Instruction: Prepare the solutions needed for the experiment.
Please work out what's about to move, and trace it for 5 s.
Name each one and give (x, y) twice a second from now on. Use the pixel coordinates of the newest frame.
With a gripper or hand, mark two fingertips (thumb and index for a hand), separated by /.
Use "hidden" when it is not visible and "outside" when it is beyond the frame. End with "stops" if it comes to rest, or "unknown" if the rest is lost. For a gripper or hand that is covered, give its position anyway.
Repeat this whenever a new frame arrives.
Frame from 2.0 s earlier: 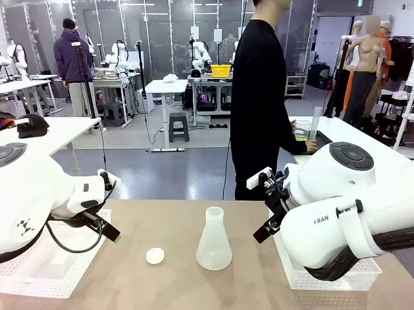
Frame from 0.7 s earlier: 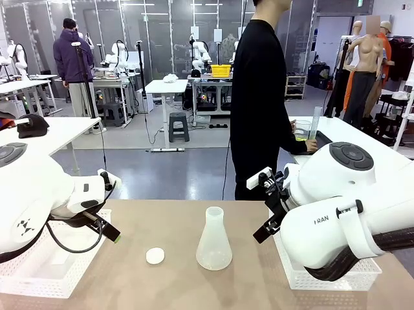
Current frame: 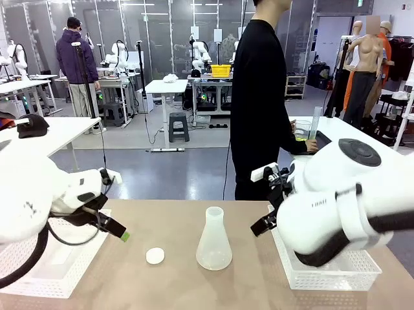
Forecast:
plastic graduated cylinder: (314, 130) (314, 130) (314, 130) (314, 130) (309, 130) (285, 130) (262, 129) (238, 132) (213, 139) (188, 146) (177, 154)
clear plastic beaker with handle: (301, 131) (301, 131) (301, 131) (301, 131) (300, 131) (291, 133) (283, 135) (269, 139) (248, 149) (226, 158) (221, 166)
hand on the left: (314, 140)/(317, 143) (314, 140)/(317, 143) (314, 140)/(317, 143) (315, 139)/(318, 142) (312, 138)/(314, 141) (288, 138)/(290, 142) (265, 138)/(267, 144) (241, 141)/(242, 147) (217, 148)/(216, 153) (193, 156)/(191, 159) (183, 165)/(180, 169)
hand on the right: (296, 121)/(295, 126) (296, 121)/(295, 126) (296, 121)/(295, 126) (296, 120)/(295, 126) (295, 120)/(295, 126) (287, 120)/(289, 125) (279, 121)/(283, 125) (267, 124)/(273, 129) (249, 134)/(254, 138) (231, 143)/(235, 148) (226, 149)/(230, 155)
robot's left gripper: (125, 238)/(106, 227) (113, 220)/(99, 217) (119, 214)/(106, 213) (120, 203)/(117, 207) (109, 192)/(111, 209) (106, 190)/(108, 209) (96, 191)/(101, 213) (95, 190)/(101, 212) stops
robot's right gripper: (279, 222)/(256, 235) (273, 215)/(248, 215) (269, 214)/(245, 214) (262, 195)/(247, 180) (252, 197)/(246, 180) (247, 206)/(241, 190) (251, 207)/(250, 187) (260, 205)/(265, 179) (261, 208)/(267, 179) (282, 206)/(276, 187) (299, 201)/(284, 196)

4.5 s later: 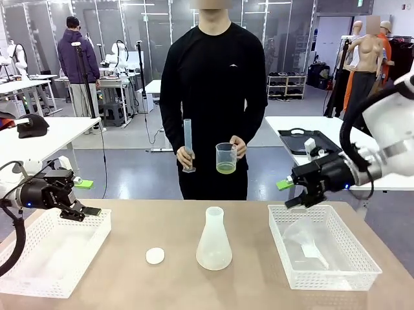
plastic graduated cylinder: (188, 146) (177, 154) (165, 163) (158, 168) (157, 168) (156, 169) (158, 170) (162, 170) (165, 171) stops
clear plastic beaker with handle: (226, 158) (221, 166) (215, 175) (213, 180) (214, 179) (212, 179) (209, 182) (209, 185) (211, 186) stops
hand on the left: (193, 156)/(191, 159) (183, 165)/(180, 169) (173, 175)/(169, 178) (167, 180)/(163, 184) (166, 181)/(162, 185) (165, 182)/(161, 186) (168, 183)/(163, 187) (172, 184)/(167, 188) (175, 184)/(170, 188) stops
hand on the right: (231, 143)/(235, 148) (226, 149)/(230, 155) (220, 155)/(225, 161) (218, 159)/(223, 165) (218, 159)/(222, 165) (216, 158)/(221, 164) (215, 161)/(220, 168) (216, 164)/(221, 171) stops
robot's right gripper: (282, 206)/(276, 187) (299, 201)/(284, 196) (302, 202)/(290, 200) (305, 188)/(309, 203) (301, 193)/(308, 208) (301, 192)/(308, 207) (299, 195)/(308, 210) (297, 207)/(310, 221) (297, 214)/(312, 226) (298, 220)/(315, 227) (299, 225)/(313, 229)

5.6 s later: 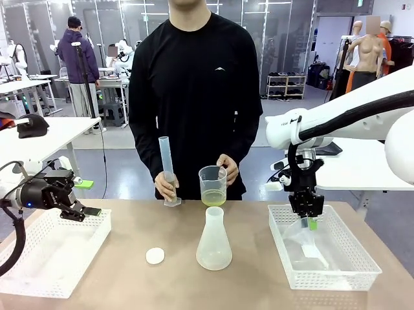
translucent plastic funnel: (305, 240) (302, 235) (300, 224) (306, 200) (315, 182) (314, 178) (314, 179) (306, 176) (278, 172) (243, 170) (230, 172)
robot's right gripper: (307, 229)/(311, 230) (308, 228)/(309, 228) (306, 221)/(307, 221) (311, 191)/(311, 192) (320, 176)/(320, 177) (318, 177)/(318, 178) (319, 177)/(319, 178) (314, 176)/(315, 177) (283, 172)/(284, 174) (251, 172)/(252, 174) (229, 175)/(229, 176)

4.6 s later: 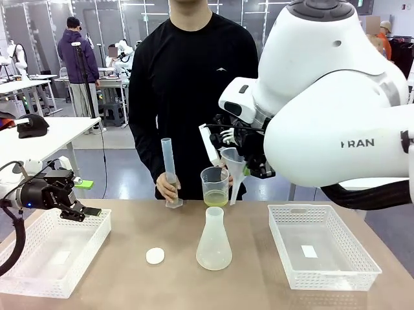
translucent plastic funnel: (236, 170) (228, 173) (220, 175) (217, 179) (218, 184) (218, 191) (218, 200) (216, 206) (215, 209) stops
robot's right gripper: (245, 172)/(246, 173) (227, 176)/(228, 177) (227, 177)/(227, 178) (228, 177)/(229, 178) (228, 182)/(229, 184) (228, 189)/(229, 190) (228, 199)/(228, 200) (224, 204)/(224, 206) (223, 208)/(223, 209) (221, 209)/(223, 215) (219, 198)/(228, 219)

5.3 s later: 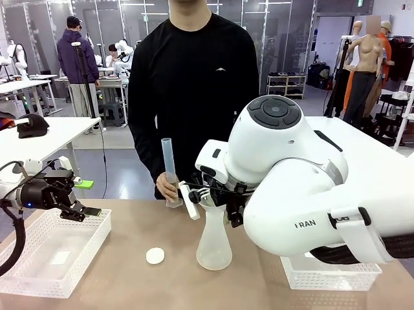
plastic graduated cylinder: (170, 172) (169, 172) (170, 171) (169, 172) (171, 170) (174, 169) (176, 170) (178, 170) (178, 169) stops
clear plastic beaker with handle: hidden hidden hidden (217, 185) (235, 172) (241, 168) stops
hand on the left: (179, 186)/(176, 191) (179, 185)/(175, 189) (179, 185)/(175, 189) (178, 185)/(175, 189) (171, 171)/(168, 183) (169, 164)/(164, 178) (170, 162)/(163, 177) (171, 161)/(162, 175) (171, 160)/(161, 173) (171, 157)/(161, 170) (172, 156)/(161, 168)
hand on the right: (221, 165)/(226, 171) (221, 165)/(226, 171) (221, 164)/(226, 170) (222, 163)/(227, 170) (237, 149)/(243, 155) (241, 144)/(248, 150) (237, 146)/(244, 151) (232, 148)/(240, 152) (228, 149)/(235, 152) (223, 151)/(230, 152) (218, 152)/(224, 153)
robot's right gripper: (220, 200)/(228, 220) (219, 199)/(228, 220) (219, 199)/(228, 220) (220, 180)/(227, 202) (259, 175)/(257, 192) (293, 175)/(284, 185) (291, 175)/(282, 185) (289, 180)/(278, 184) (306, 188)/(297, 180) (304, 202)/(300, 186) (293, 200)/(293, 182)

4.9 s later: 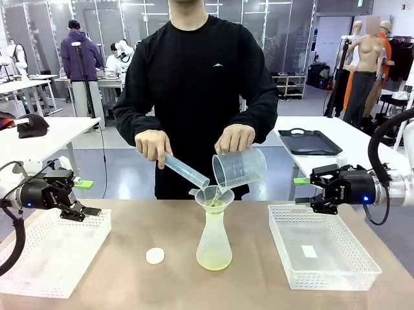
plastic graduated cylinder: (179, 167) (179, 167) (177, 169) (164, 167) (166, 164) (176, 166) (220, 163) (251, 180) (282, 197) (288, 201) (288, 201)
clear plastic beaker with handle: (239, 168) (239, 167) (239, 165) (232, 176) (231, 180) (247, 176) (291, 178) (303, 198) (316, 218) (318, 222) (318, 222)
hand on the left: (172, 156)/(161, 169) (173, 155)/(162, 167) (172, 161)/(164, 176) (170, 173)/(167, 180) (172, 172)/(170, 177) (183, 172)/(182, 179) (226, 168)/(229, 177) (250, 184)/(253, 193) (275, 200)/(278, 209) (227, 204)/(227, 214) (161, 205)/(156, 215)
hand on the right: (218, 152)/(224, 153) (217, 152)/(223, 152) (231, 141)/(238, 145) (238, 156)/(242, 162) (233, 160)/(238, 165) (246, 156)/(253, 159) (286, 157)/(294, 160) (304, 171)/(311, 177) (322, 185)/(328, 193) (292, 190)/(297, 197) (251, 192)/(253, 199)
robot's right gripper: (294, 201)/(294, 182) (291, 200)/(291, 181) (293, 200)/(293, 182) (293, 200)/(292, 182) (293, 200)/(292, 182) (293, 199)/(292, 181) (288, 184)/(281, 169) (287, 188)/(272, 174) (290, 189)/(275, 176) (288, 189)/(273, 176) (267, 193)/(250, 182)

